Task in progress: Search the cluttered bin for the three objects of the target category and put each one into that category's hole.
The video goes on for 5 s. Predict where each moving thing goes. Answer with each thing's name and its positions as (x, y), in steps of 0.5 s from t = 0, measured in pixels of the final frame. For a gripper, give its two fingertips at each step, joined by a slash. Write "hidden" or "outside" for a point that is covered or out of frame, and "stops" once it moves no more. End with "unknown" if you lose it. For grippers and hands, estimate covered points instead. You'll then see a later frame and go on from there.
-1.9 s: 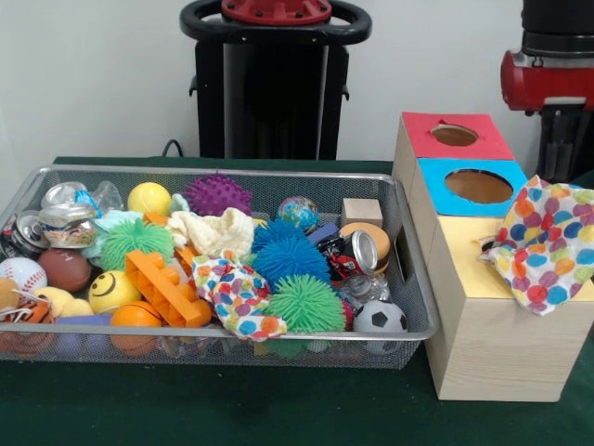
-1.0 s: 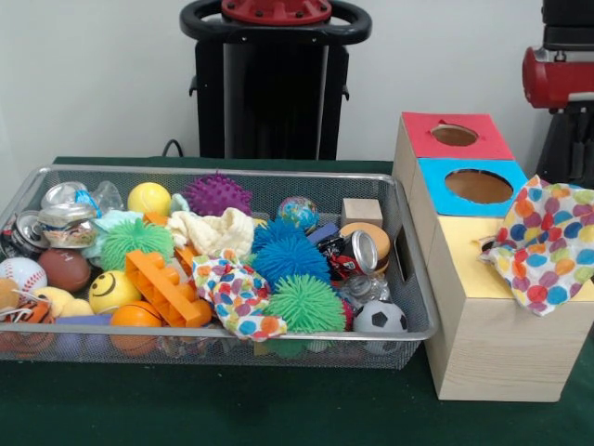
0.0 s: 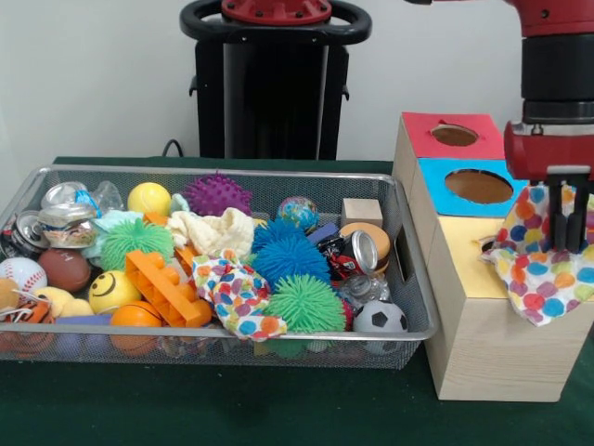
gripper: (554, 251)/(554, 251) (543, 255)/(543, 255) (533, 251)/(533, 251) (524, 243)/(524, 243) (506, 245)/(506, 245) (499, 246)/(499, 246) (499, 246)/(499, 246) (506, 210)/(506, 210) (516, 184)/(516, 184) (543, 185)/(543, 185) (566, 205)/(566, 205)

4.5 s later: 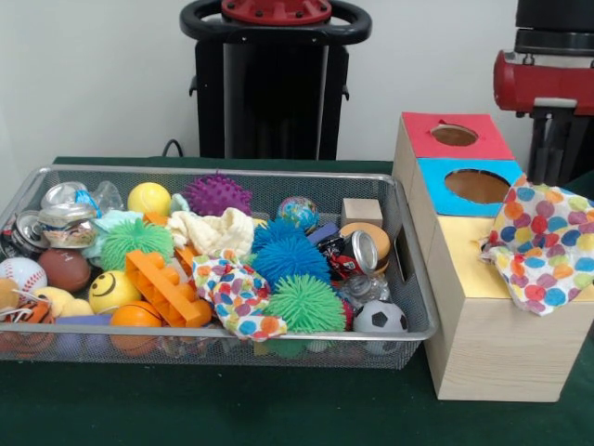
polka-dot cloth: (543, 245) (543, 245) (543, 245) (543, 245) (543, 245) (545, 247) (546, 243) (543, 237) (536, 234) (528, 242) (522, 253)
gripper: (536, 183)/(536, 183) (561, 198)/(561, 198) (571, 220)/(571, 220) (571, 242)/(571, 242) (564, 259)/(564, 259) (556, 268)/(556, 268) (557, 269)/(557, 269) (551, 259)/(551, 259) (533, 255)/(533, 255) (521, 264)/(521, 264) (487, 284)/(487, 284)

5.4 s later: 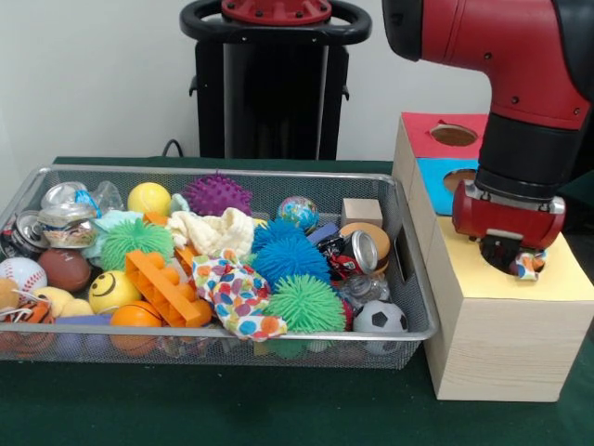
polka-dot cloth: (520, 260) (520, 265) (521, 267) (521, 264) (518, 245) stops
gripper: (479, 296)/(479, 296) (475, 307)/(475, 307) (477, 307)/(477, 307) (477, 301)/(477, 301) (490, 268)/(490, 268) (492, 257)/(492, 257) (490, 264)/(490, 264) (507, 244)/(507, 244) (546, 222)/(546, 222) (571, 214)/(571, 214) (586, 236)/(586, 236)

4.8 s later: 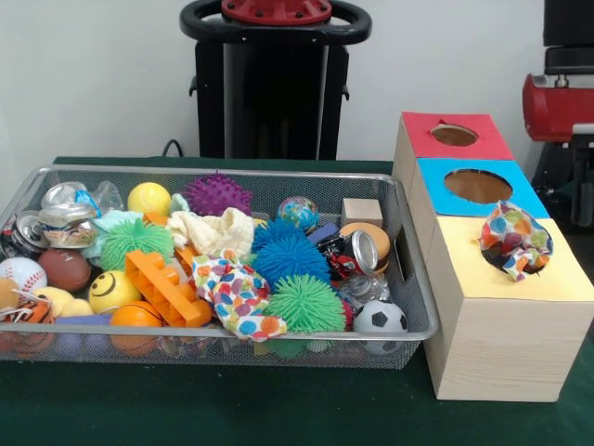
polka-dot cloth: (517, 241) (517, 241) (516, 241) (515, 241) (515, 241) (514, 241) (515, 246) (515, 250) (516, 253) (516, 258) (516, 259)
gripper: (584, 224)/(584, 224) (579, 247)/(579, 247) (557, 255)/(557, 255) (524, 258)/(524, 258) (509, 264)/(509, 264) (502, 265)/(502, 265) (488, 257)/(488, 257) (488, 258)/(488, 258) (486, 269)/(486, 269) (484, 303)/(484, 303) (491, 308)/(491, 308)

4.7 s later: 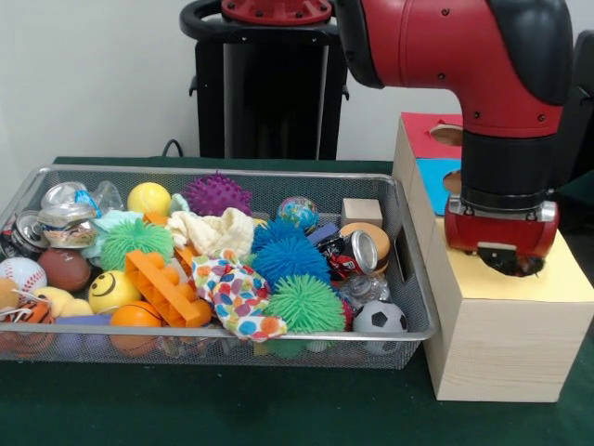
gripper: (488, 308)/(488, 308) (494, 304)/(494, 304) (508, 262)/(508, 262) (528, 231)/(528, 231) (529, 203)/(529, 203) (506, 163)/(506, 163) (415, 155)/(415, 155) (310, 172)/(310, 172) (293, 206)/(249, 197) (293, 230)/(247, 222) (276, 266)/(232, 258)

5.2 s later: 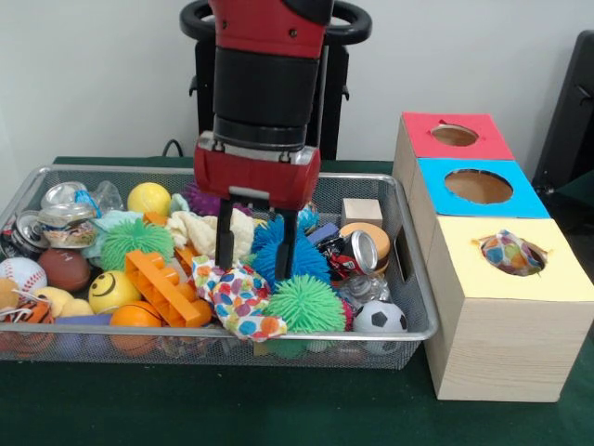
polka-dot cloth: (237, 296) (237, 296) (237, 296) (237, 296) (235, 293) (237, 284) (237, 287) (233, 296) stops
gripper: (269, 277)/(226, 269) (268, 291)/(227, 285) (263, 293)/(223, 287) (255, 291)/(217, 285) (266, 278)/(231, 272) (277, 269)/(243, 264) (272, 277)/(238, 271) (255, 261)/(219, 253) (246, 238)/(207, 228) (245, 260)/(207, 252) (237, 287)/(201, 279)

